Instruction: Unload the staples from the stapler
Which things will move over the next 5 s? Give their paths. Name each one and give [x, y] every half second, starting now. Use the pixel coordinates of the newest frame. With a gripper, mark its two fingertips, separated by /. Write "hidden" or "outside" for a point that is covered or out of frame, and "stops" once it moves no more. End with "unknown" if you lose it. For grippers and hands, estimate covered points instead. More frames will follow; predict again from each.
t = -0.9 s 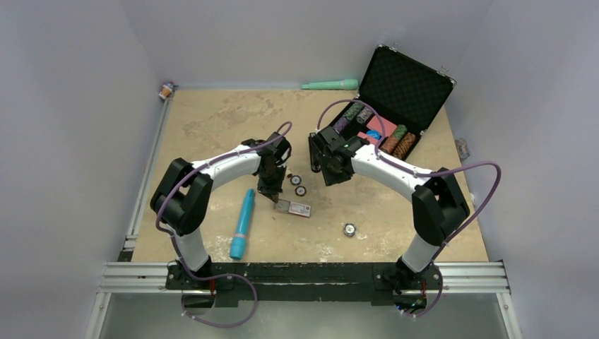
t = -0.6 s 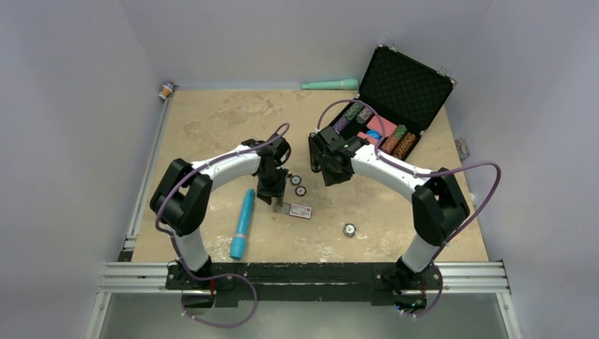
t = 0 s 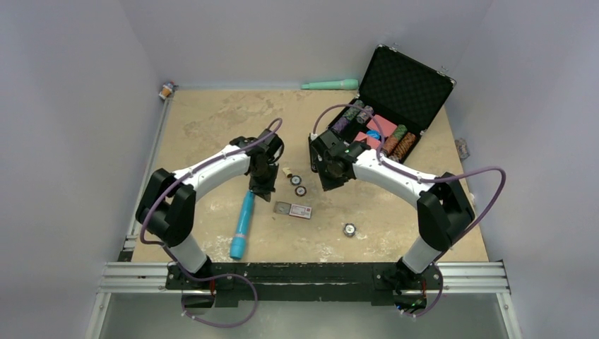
robot's left gripper: [269, 200]/[269, 200] [265, 206]/[265, 206] [269, 210]/[269, 210] [275, 212]/[275, 212] [277, 214]/[277, 214] [276, 214]/[276, 214] [277, 211]/[277, 211] [279, 213]/[279, 213] stops
robot's right gripper: [325, 189]/[327, 188] [320, 205]/[320, 205] [317, 211]/[317, 211] [315, 212]/[315, 212] [314, 209]/[314, 209] [315, 209]/[315, 209] [315, 209]/[315, 209] [315, 208]/[315, 208] [313, 208]/[313, 208] [309, 206]/[309, 206] [306, 206]/[306, 206]

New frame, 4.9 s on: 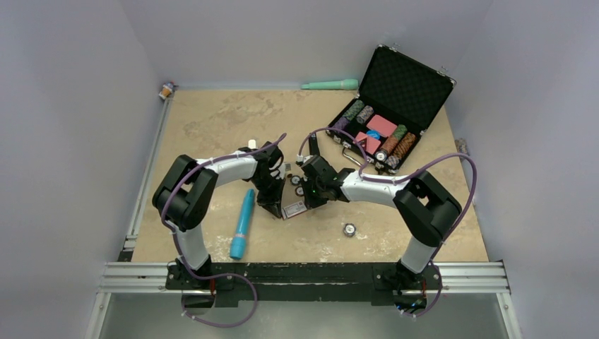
robot's left gripper: [280, 216]/[280, 216] [280, 216]/[280, 216] [280, 216]/[280, 216] [281, 216]/[281, 216] [283, 219]/[283, 219] [275, 209]/[275, 209] [266, 188]/[266, 188] [236, 167]/[263, 172] [199, 172]/[230, 177] [188, 189]/[219, 193] [186, 189]/[216, 192]
robot's right gripper: [306, 206]/[306, 206] [305, 206]/[305, 206] [303, 207]/[303, 207] [303, 208]/[303, 208] [302, 208]/[302, 208] [307, 208]/[311, 206] [288, 171]/[312, 162] [294, 145]/[321, 135] [303, 133]/[328, 128] [330, 138]/[354, 136] [326, 148]/[351, 147]

